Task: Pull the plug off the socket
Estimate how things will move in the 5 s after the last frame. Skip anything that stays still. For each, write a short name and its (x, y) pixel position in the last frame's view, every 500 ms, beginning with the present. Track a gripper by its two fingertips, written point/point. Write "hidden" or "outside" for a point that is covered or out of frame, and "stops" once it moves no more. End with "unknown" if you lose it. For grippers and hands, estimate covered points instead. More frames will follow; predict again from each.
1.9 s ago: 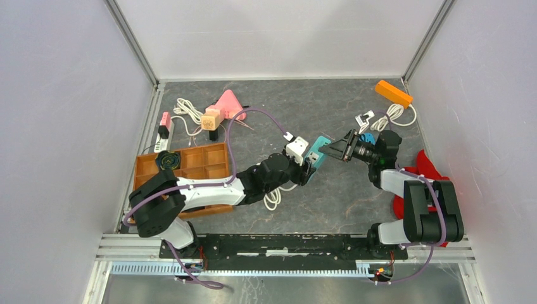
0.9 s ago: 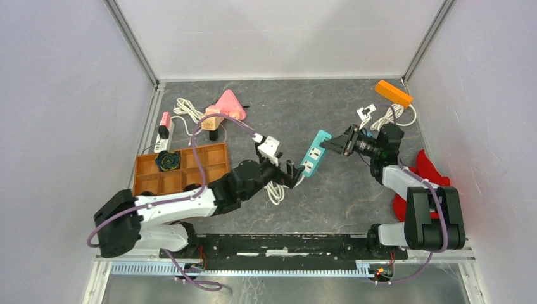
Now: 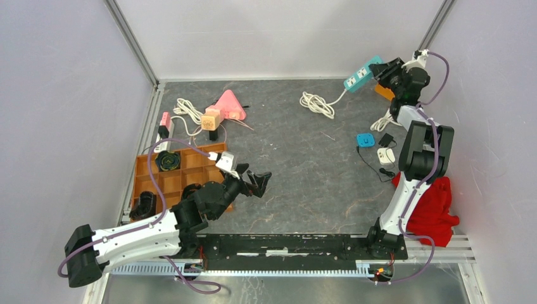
teal power strip: (363, 74) (359, 90) (359, 97) (360, 99) stops
robot's left gripper: (249, 164)/(270, 172) (249, 166)/(269, 174) (248, 167)/(269, 174) (247, 162)/(268, 169) (248, 151)/(271, 159) (237, 131)/(262, 137) (216, 109)/(238, 107) (201, 112)/(223, 113) (194, 117)/(215, 118) (200, 123)/(220, 124) (205, 124)/(219, 125)
robot's right gripper: (370, 65)/(374, 68) (367, 86)/(371, 90) (367, 93)/(377, 101) (370, 85)/(384, 91) (357, 99)/(371, 95) (352, 121)/(366, 108) (345, 137)/(357, 126) (345, 137)/(357, 125) (343, 139)/(354, 127) (340, 141)/(351, 130) (339, 142)/(350, 130)

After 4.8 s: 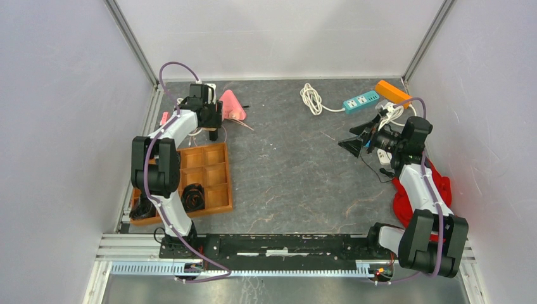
yellow cube socket: (211, 121) (222, 121) (233, 122) (252, 128) (271, 134) (272, 137) (272, 140) (273, 141) (268, 139) (264, 136) (258, 129)
pink cube socket: hidden hidden (243, 114) (263, 121) (284, 129) (283, 130) (281, 131) (281, 131) (276, 129) (270, 127) (265, 121)
pink triangular socket: (230, 107) (242, 105) (254, 104) (272, 110) (290, 116) (288, 117) (285, 118) (283, 118) (276, 115) (270, 112) (265, 106)
black adapter plug: (214, 134) (228, 133) (241, 133) (264, 136) (286, 140) (287, 141) (288, 142) (292, 145) (302, 145) (312, 146) (311, 133)
small pink charger with cable: (232, 114) (245, 111) (258, 108) (273, 110) (289, 113) (286, 114) (283, 115) (281, 115) (274, 112) (267, 109) (263, 103)
robot's left gripper: (203, 124)/(219, 125) (209, 125)/(223, 124) (232, 126)/(242, 121) (257, 134)/(266, 126) (272, 141)/(278, 129) (277, 145)/(280, 131) (275, 147)/(278, 133) (277, 149)/(280, 134) (278, 153)/(281, 138) (264, 143)/(265, 129) (259, 135)/(261, 121)
robot's right gripper: (339, 142)/(350, 130) (339, 142)/(350, 130) (336, 143)/(347, 130) (316, 159)/(324, 136) (299, 158)/(303, 132) (295, 159)/(300, 137) (289, 152)/(292, 135) (284, 144)/(285, 140) (291, 150)/(292, 145) (308, 148)/(309, 143) (306, 138)/(307, 132)

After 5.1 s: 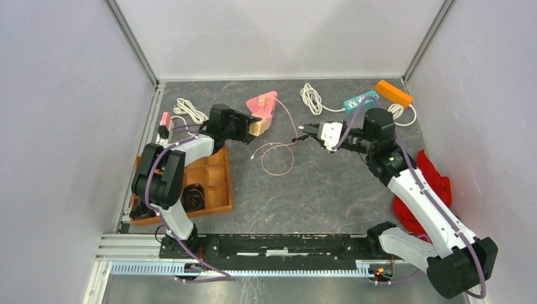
yellow cube socket: (256, 127) (257, 125) (258, 126) (257, 127) (258, 128) (259, 129) (259, 129) (260, 127) (265, 123) (271, 122) (276, 123)
pink cube socket: (263, 119) (266, 118) (267, 118) (267, 118) (269, 120) (270, 120) (270, 120) (272, 119) (277, 116) (285, 116) (291, 116)
pink triangular socket: (263, 104) (268, 103) (271, 103) (274, 105) (278, 106) (280, 106) (281, 106) (283, 104) (289, 101) (297, 100) (303, 100)
black adapter plug: (310, 129) (288, 137) (275, 137) (332, 100) (367, 96) (370, 111) (364, 123) (362, 126) (362, 126) hidden hidden
small pink charger with cable: (262, 101) (268, 100) (272, 102) (276, 104) (278, 106) (279, 108) (280, 108) (283, 106) (289, 103) (296, 102) (300, 102)
robot's left gripper: (257, 133)/(260, 120) (258, 131)/(263, 118) (257, 130)/(264, 119) (255, 131)/(264, 122) (257, 132)/(265, 124) (257, 132)/(266, 124) (258, 133)/(266, 125) (259, 131)/(267, 124) (262, 129)/(269, 122) (270, 126)/(276, 121) (276, 129)/(280, 123)
robot's right gripper: (308, 132)/(310, 125) (291, 137)/(291, 130) (275, 138)/(273, 131) (337, 99)/(340, 92) (374, 91)/(379, 88) (366, 110)/(371, 108) (362, 119)/(373, 115) (367, 114)/(382, 109) (356, 114)/(369, 105) (334, 120)/(345, 108) (316, 126)/(326, 115)

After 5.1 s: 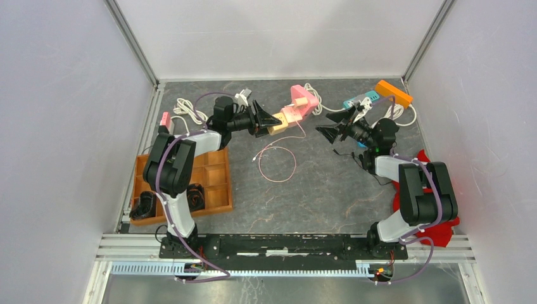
yellow cube socket: (277, 123) (286, 127) (291, 134) (295, 137) (298, 140) stops
pink cube socket: (292, 116) (301, 120) (305, 126) (309, 130) (311, 133) stops
pink triangular socket: (304, 100) (312, 103) (314, 109) (319, 111) (321, 113) stops
small pink charger with cable: (300, 102) (306, 104) (306, 106) (311, 110) (314, 112) (315, 114) (316, 115) stops
robot's left gripper: (277, 129)/(281, 123) (288, 133)/(289, 126) (293, 139)/(291, 129) (297, 143)/(296, 132) (300, 146)/(299, 136) stops

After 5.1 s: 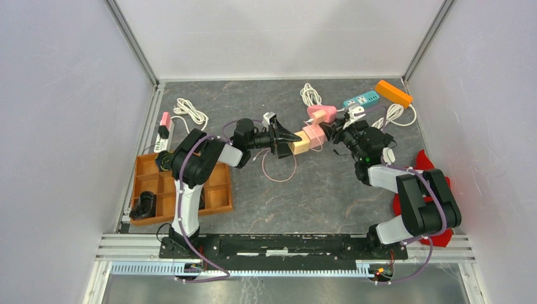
yellow cube socket: (300, 143) (295, 144) (287, 142) (287, 142) (288, 143) (290, 145) (272, 136) (266, 141) (266, 140) (270, 137) (271, 136)
pink cube socket: (314, 136) (310, 138) (302, 141) (303, 142) (302, 140) (303, 138) (287, 127) (281, 130) (282, 130) (286, 128) (288, 127)
pink triangular socket: (322, 115) (319, 118) (316, 127) (316, 129) (315, 126) (318, 125) (318, 131) (308, 131) (313, 130) stops
small pink charger with cable: (319, 116) (316, 118) (312, 127) (312, 129) (312, 127) (314, 125) (315, 126) (314, 118) (328, 121) (331, 124) (331, 125)
robot's left gripper: (300, 150)/(301, 139) (294, 151)/(296, 140) (285, 149)/(293, 139) (286, 149)/(296, 141) (283, 150)/(292, 142) (292, 154)/(300, 143) (273, 143)/(278, 132) (265, 148)/(271, 142) (263, 148)/(270, 144) (268, 142)/(274, 139) (269, 141)/(275, 139)
robot's right gripper: (322, 121)/(329, 118) (315, 126)/(321, 124) (310, 135)/(315, 134) (312, 137)/(317, 137) (312, 135)/(317, 134) (316, 130)/(321, 130) (318, 133)/(324, 132) (302, 133)/(314, 132) (318, 136)/(334, 132) (331, 151)/(347, 140) (344, 145)/(361, 134)

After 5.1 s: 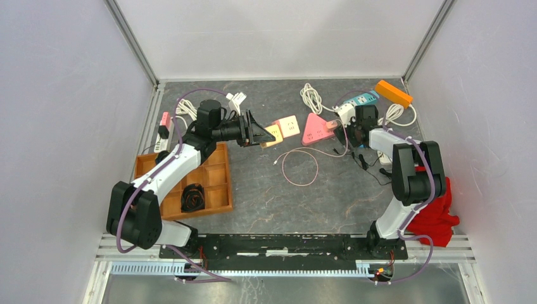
yellow cube socket: (271, 136) (271, 136) (276, 135) (282, 138) (283, 145) (276, 152) (272, 159) (274, 163) (274, 163) (274, 163) (274, 158)
pink cube socket: (288, 127) (288, 127) (293, 127) (300, 132) (303, 140) (297, 149) (295, 157) (296, 161) (295, 161) (296, 161) (297, 156)
robot's left gripper: (269, 141)/(275, 139) (268, 141)/(275, 139) (275, 140)/(281, 139) (279, 142)/(284, 142) (281, 145)/(286, 152) (277, 150)/(279, 163) (273, 155)/(274, 171) (275, 158)/(275, 175) (274, 158)/(275, 174) (272, 161)/(273, 177) (272, 152)/(274, 169)
robot's right gripper: (347, 145)/(362, 134) (375, 141)/(388, 125) (389, 123)/(396, 101) (355, 111)/(367, 89) (320, 138)/(326, 114) (313, 154)/(313, 130) (303, 172)/(298, 148) (295, 172)/(292, 156) (294, 171)/(291, 154) (292, 176)/(288, 159) (296, 166)/(295, 149)

